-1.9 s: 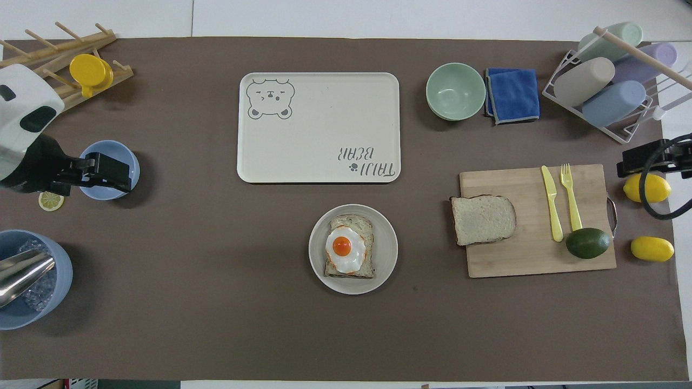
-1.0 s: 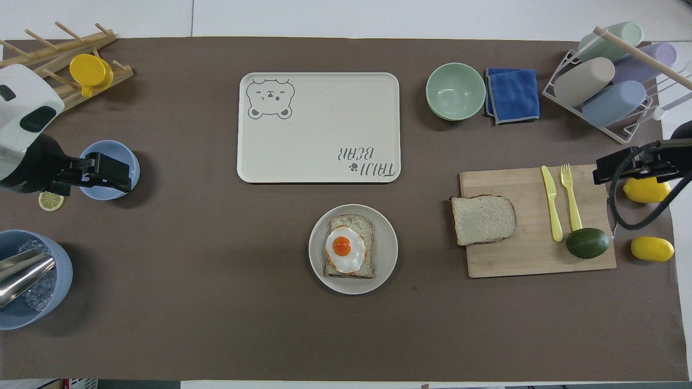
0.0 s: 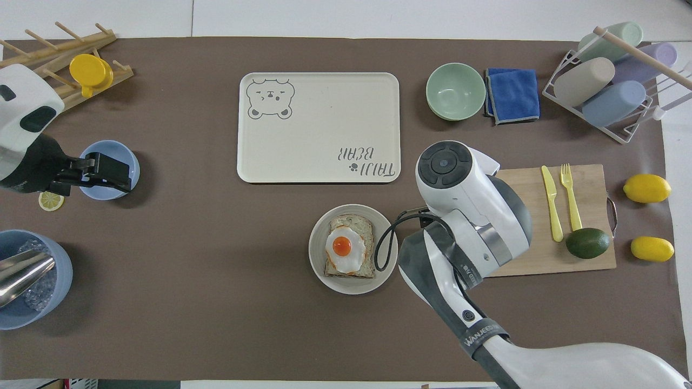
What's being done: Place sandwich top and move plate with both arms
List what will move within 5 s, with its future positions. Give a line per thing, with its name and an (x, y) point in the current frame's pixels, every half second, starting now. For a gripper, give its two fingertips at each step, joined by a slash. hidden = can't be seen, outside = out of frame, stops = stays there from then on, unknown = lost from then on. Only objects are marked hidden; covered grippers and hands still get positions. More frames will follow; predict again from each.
plain bread slice: hidden (483, 219) (483, 219) (483, 219) (483, 219) (439, 217) (358, 233) (352, 240) (355, 243) hidden (355, 243)
robot's right gripper: (481, 215)/(440, 222) (483, 218)/(445, 229) (484, 216)/(447, 228) (484, 217)/(450, 228) (475, 220)/(460, 225) (444, 216)/(438, 218) (369, 231)/(365, 233) (354, 241)/(350, 243) (352, 246)/(332, 255) (374, 216)/(333, 230) (531, 176)/(476, 178)

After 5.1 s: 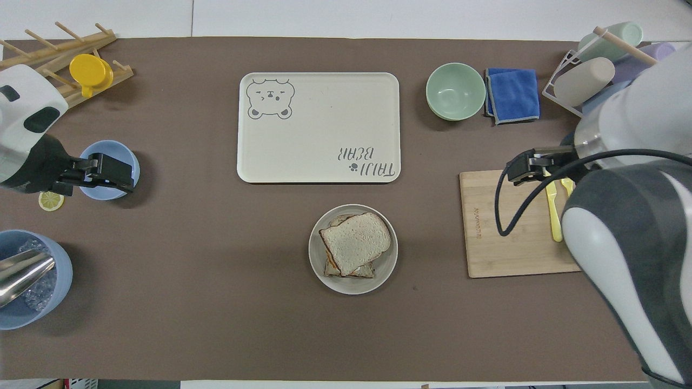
plain bread slice: (355, 243) (355, 243) (355, 243) (355, 243) (355, 243) (355, 243) (355, 243) (356, 243) (355, 238) (341, 201) (322, 145)
round white plate: (353, 249) (353, 249) (353, 249) (353, 249) (353, 249) (353, 249) (353, 249) (353, 250) (350, 246) (336, 210) (319, 155)
bread slice with fried egg: (349, 247) (349, 247) (349, 247) (349, 247) (349, 247) (349, 247) (349, 247) (349, 248) (347, 244) (333, 208) (316, 155)
robot's left gripper: (127, 184)/(70, 188) (134, 190)/(76, 194) (221, 209)/(171, 216) (280, 237)/(238, 242) (302, 245)/(266, 252) (318, 251)/(287, 257) (316, 253)/(298, 257) (315, 256)/(309, 257) (314, 255)/(313, 255) (292, 218)/(290, 219) (279, 154)/(278, 154)
robot's right gripper: (575, 178)/(518, 178) (614, 189)/(556, 186) (641, 187)/(582, 186) (640, 186)/(583, 188) (646, 184)/(588, 187) (654, 180)/(596, 182) stops

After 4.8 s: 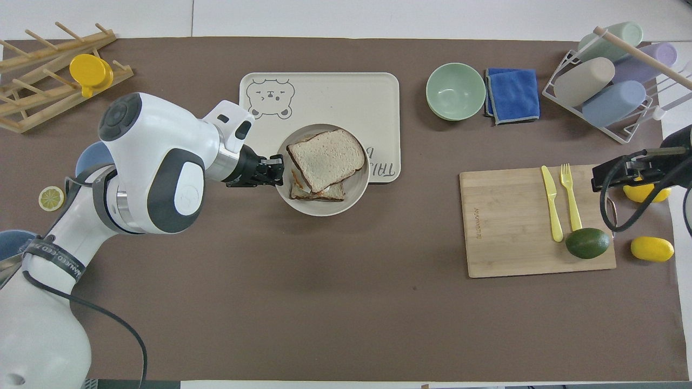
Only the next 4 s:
plain bread slice: (325, 160) (318, 125) stops
round white plate: (322, 170) (316, 135) stops
bread slice with fried egg: (319, 169) (311, 136) stops
robot's left gripper: (279, 179)/(278, 179) (274, 143)/(273, 143) (274, 141)/(272, 141) (275, 140)/(270, 141) (268, 125)/(236, 135) (181, 106)/(139, 115) (111, 139)/(56, 147) (115, 192)/(59, 197) (111, 190)/(54, 196)

